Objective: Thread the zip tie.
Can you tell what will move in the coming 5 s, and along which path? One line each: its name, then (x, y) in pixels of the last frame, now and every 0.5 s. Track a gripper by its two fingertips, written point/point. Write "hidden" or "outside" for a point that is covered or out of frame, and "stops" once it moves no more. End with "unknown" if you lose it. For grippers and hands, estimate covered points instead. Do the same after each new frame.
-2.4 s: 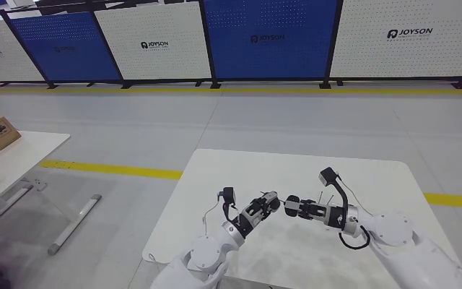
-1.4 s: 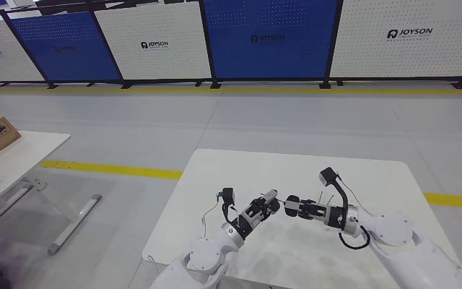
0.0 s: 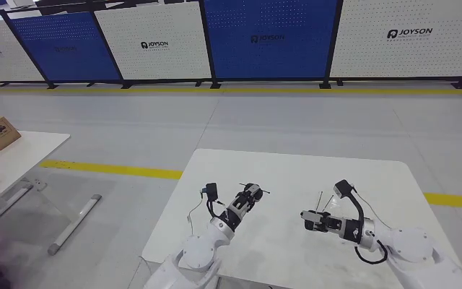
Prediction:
black zip tie A: (255, 188) (245, 176) (238, 163) (239, 156) (243, 151) (242, 148) (239, 142) (245, 146) (256, 160) (261, 173) (257, 167)
robot's left gripper: (258, 183)/(258, 183) (251, 174)/(251, 174) (240, 153)/(240, 153) (243, 151)/(243, 151) (247, 143)/(247, 143) (245, 138)/(244, 138) (239, 134)/(239, 134) (251, 142)/(251, 142) (262, 152)/(262, 152) (266, 171)/(266, 170) (261, 165)/(261, 164)

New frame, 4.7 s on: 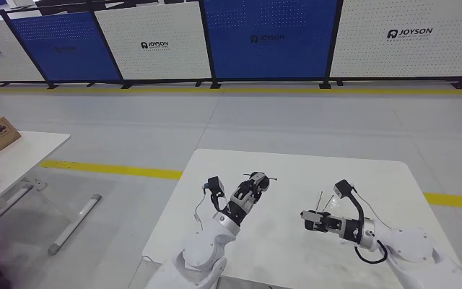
black zip tie A: (261, 177) (254, 161) (256, 159) (262, 172) (266, 182) (266, 185) stops
robot's left gripper: (263, 171)/(263, 171) (256, 154)/(256, 154) (254, 147)/(253, 147) (267, 167)/(267, 167) (269, 174)/(269, 174) (272, 180)/(272, 179) stops
robot's right gripper: (301, 214)/(304, 219) (301, 214)/(304, 219) (301, 214)/(304, 219) (301, 214)/(304, 219) (301, 215)/(306, 217) (327, 205)/(339, 213) (327, 205)/(339, 213) (327, 205)/(339, 213) (322, 201)/(340, 210) (316, 181)/(345, 196) (311, 179)/(341, 194)

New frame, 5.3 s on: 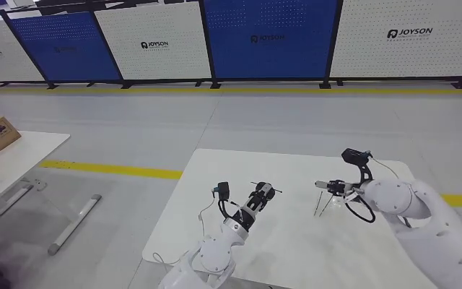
robot's right gripper: (314, 184)/(349, 193) (305, 192)/(343, 197) (306, 196)/(341, 201) (304, 198)/(337, 203) (307, 195)/(341, 203) (314, 198)/(337, 204) (318, 200)/(338, 206) (321, 203)/(336, 207) (321, 204)/(333, 207) stops

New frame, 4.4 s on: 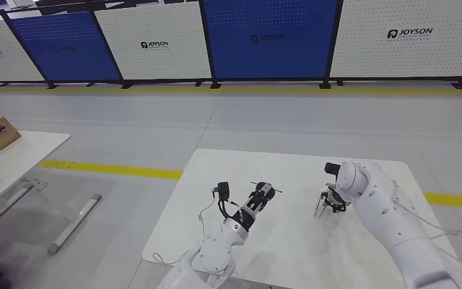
black zip tie B: (326, 206) (327, 206) (328, 207) (328, 206) (331, 205) (332, 203) (334, 201) (338, 200) (343, 199) (347, 193) (347, 193)
robot's right gripper: (320, 204)/(333, 207) (319, 205)/(331, 208) (326, 207)/(326, 208) (326, 207)/(326, 207) (327, 206)/(327, 206) (332, 201)/(332, 201) (330, 201)/(330, 201) (339, 199)/(339, 199) (339, 199)/(339, 199) (343, 191)/(343, 191) (343, 191)/(343, 191)

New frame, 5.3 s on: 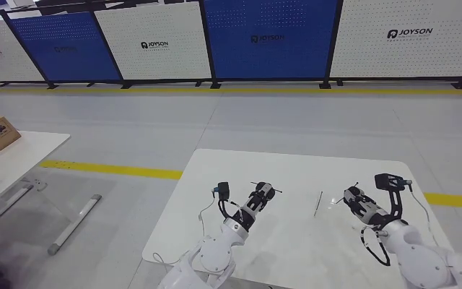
black zip tie B: (347, 193) (341, 189) (337, 187) (334, 185) (334, 185) (334, 185) (333, 184) (323, 184) (311, 189) (307, 189) (302, 189)
robot's right gripper: (343, 191)/(343, 191) (336, 186)/(337, 186) (336, 186)/(337, 186) (330, 182)/(330, 182) (330, 182)/(330, 182) (330, 182)/(330, 182) (330, 181)/(330, 181) (322, 179)/(322, 179) (307, 184)/(307, 184) (307, 184)/(307, 184) (296, 186)/(297, 186)

